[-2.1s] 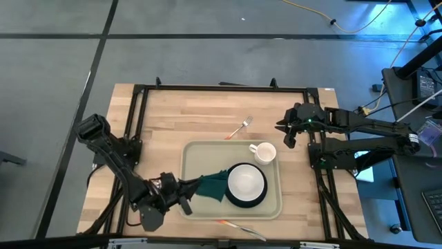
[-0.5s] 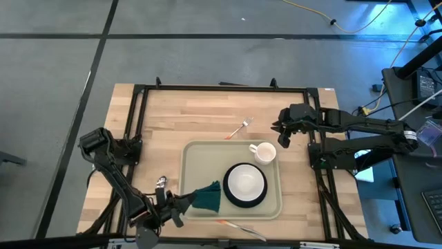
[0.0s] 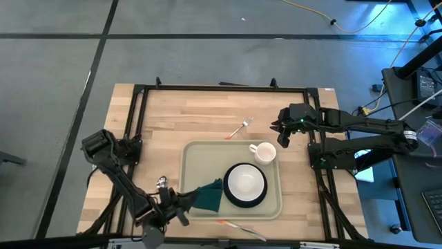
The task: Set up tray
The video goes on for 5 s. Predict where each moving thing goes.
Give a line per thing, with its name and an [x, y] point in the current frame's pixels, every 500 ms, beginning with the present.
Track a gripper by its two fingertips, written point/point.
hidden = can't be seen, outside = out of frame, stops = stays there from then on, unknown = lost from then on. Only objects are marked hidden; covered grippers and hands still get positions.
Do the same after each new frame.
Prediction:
dark green napkin: [208, 196] [211, 191] [207, 187] [202, 181] stops
robot's left gripper: [200, 191]/[200, 191] [205, 184]/[205, 185] [202, 176]/[202, 176] [195, 161]/[195, 161] [197, 156]/[199, 156] [194, 158]/[198, 159] [197, 170]/[200, 172] stops

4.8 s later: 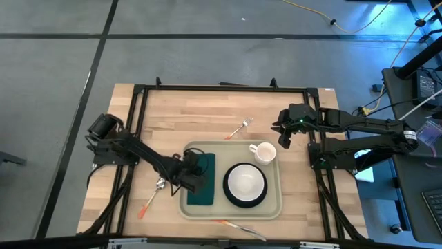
spoon with orange handle: [152, 196] [152, 196] [152, 196] [152, 196] [152, 196] [152, 196] [152, 196] [152, 196] [158, 191] [183, 172] [191, 171]
robot's left gripper: [198, 165]/[202, 168] [183, 174]/[186, 179] [169, 176]/[169, 182] [168, 179]/[169, 184] [156, 192]/[161, 196] [152, 193]/[158, 197] [152, 193]/[157, 196] [154, 194]/[156, 195] [160, 191]/[160, 191] [187, 168]/[187, 168] [205, 166]/[205, 166]

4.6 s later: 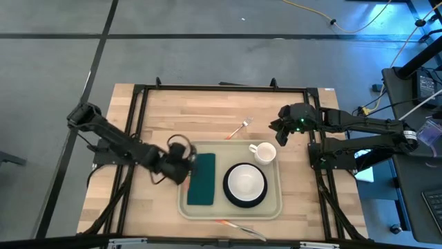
spoon with orange handle: [189, 168] [192, 172] [194, 175] stops
robot's left gripper: [193, 165]/[194, 165] [206, 169]/[206, 169] [200, 170]/[200, 170] [197, 176]/[197, 176] [197, 176]/[197, 176] [196, 175]/[198, 175] [196, 175]/[197, 176] [195, 174]/[198, 175] [198, 158]/[202, 160] [199, 142]/[202, 145] [227, 124]/[230, 126]
robot's right gripper: [269, 127]/[270, 124] [267, 127]/[268, 123] [265, 130]/[266, 126] [264, 131]/[265, 127] [264, 131]/[265, 127] [264, 131]/[265, 127] [264, 131]/[266, 127] [265, 131]/[266, 127] [265, 131]/[266, 127] [258, 126]/[259, 122] [258, 122]/[260, 118]

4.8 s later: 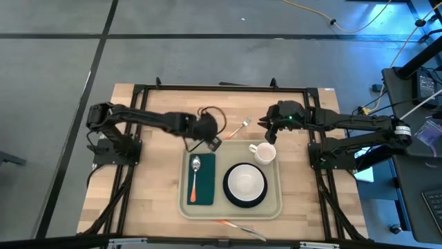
fork with orange handle: [239, 128] [239, 128] [239, 128] [239, 128] [239, 128] [237, 128] [229, 128] [224, 141] [218, 164] [208, 177] [203, 182]
robot's left gripper: [212, 132]/[215, 135] [238, 117]/[241, 122] [242, 123]/[244, 129] [238, 126]/[241, 131] [237, 127]/[240, 132] [238, 128]/[238, 129] [235, 122]/[236, 122] [230, 137]/[230, 137] [224, 164]/[224, 164] [211, 175]/[211, 175] [204, 176]/[204, 176]
robot's right gripper: [258, 124]/[259, 120] [262, 121]/[264, 118] [264, 119]/[266, 116] [265, 119]/[266, 116] [265, 119]/[267, 116] [266, 120]/[267, 117] [267, 120]/[268, 117] [269, 118]/[271, 115] [271, 120]/[273, 117] stops

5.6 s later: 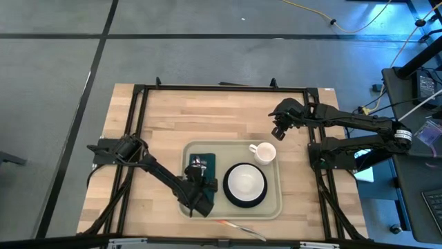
robot's left gripper: [203, 177]/[204, 177] [204, 177]/[204, 177] [203, 177]/[205, 178] [205, 179]/[207, 179] [203, 179]/[206, 179] [205, 170]/[210, 171] [231, 181]/[233, 186] [236, 187]/[236, 194] [235, 188]/[236, 195] [233, 195]/[233, 202] [231, 201]/[230, 208]
robot's right gripper: [273, 122]/[275, 119] [273, 122]/[275, 119] [274, 122]/[276, 119] [274, 122]/[275, 119] [274, 123]/[276, 119] [274, 123]/[276, 120] [273, 125]/[274, 122] [261, 142]/[261, 137] [262, 163]/[256, 151] [278, 201]/[269, 185] [272, 231]/[268, 216]

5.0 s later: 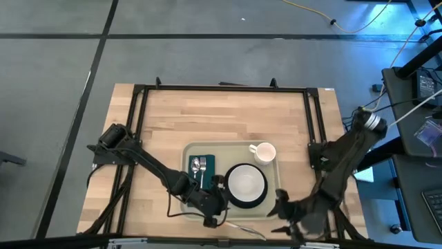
dark green napkin: [202, 181] [202, 181] [202, 181] [202, 181] [202, 181] [202, 181] [202, 180] [202, 178] [202, 176] [201, 173] [201, 170]
spoon with orange handle: [195, 180] [195, 180] [195, 180] [195, 180] [195, 180] [195, 180] [195, 179] [195, 177] [195, 175] [195, 172] [195, 169]
fork with orange handle: [202, 180] [202, 180] [202, 180] [202, 180] [202, 180] [202, 180] [202, 179] [202, 177] [202, 175] [202, 172] [202, 169]
robot's left gripper: [231, 201]/[230, 208] [233, 213]/[231, 219] [232, 220]/[229, 227] [228, 228]/[225, 234] [227, 228]/[223, 234] [227, 227]/[223, 234] [227, 228]/[224, 234] [229, 227]/[226, 233] [230, 223]/[227, 229] [225, 218]/[223, 224] [220, 218]/[220, 221]
robot's right gripper: [272, 231]/[268, 216] [264, 240]/[262, 229] [256, 241]/[256, 232] [257, 241]/[259, 233] [258, 241]/[259, 233] [259, 235]/[260, 227] [258, 235]/[259, 226] [257, 236]/[258, 228] [257, 232]/[258, 224] [253, 224]/[254, 216] [253, 224]/[253, 216]

